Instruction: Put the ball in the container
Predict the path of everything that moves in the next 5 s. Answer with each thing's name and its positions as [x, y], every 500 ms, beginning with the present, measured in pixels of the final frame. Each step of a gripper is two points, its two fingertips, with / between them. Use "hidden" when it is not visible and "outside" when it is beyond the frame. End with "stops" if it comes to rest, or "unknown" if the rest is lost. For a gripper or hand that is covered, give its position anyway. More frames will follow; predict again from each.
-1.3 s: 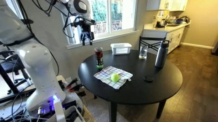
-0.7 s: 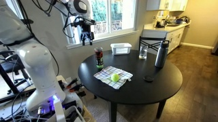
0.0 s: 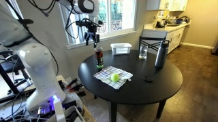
gripper: [95, 48]/[88, 46] [101, 53]/[93, 48] [106, 62]/[99, 56] [107, 66]/[100, 59] [107, 66]/[100, 59] [109, 76]/[103, 69] [115, 79]/[109, 72] [117, 83]/[111, 75] [120, 82]/[113, 75] [120, 80]/[114, 73] [119, 81]/[113, 75]

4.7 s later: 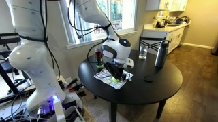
yellow-green tennis ball: [116, 78] [116, 78] [116, 71] [113, 61] [107, 54] [103, 49] [101, 47] [100, 48] [98, 48] stops
gripper: [120, 81]/[113, 74] [119, 81]/[114, 76] [120, 74]/[114, 70] [117, 62]/[111, 59] [112, 52]/[106, 50] [108, 49]/[102, 47] [107, 46]/[101, 45] [103, 45]/[97, 44] [101, 47]/[95, 46] [101, 48]/[94, 46] [102, 48]/[93, 46]

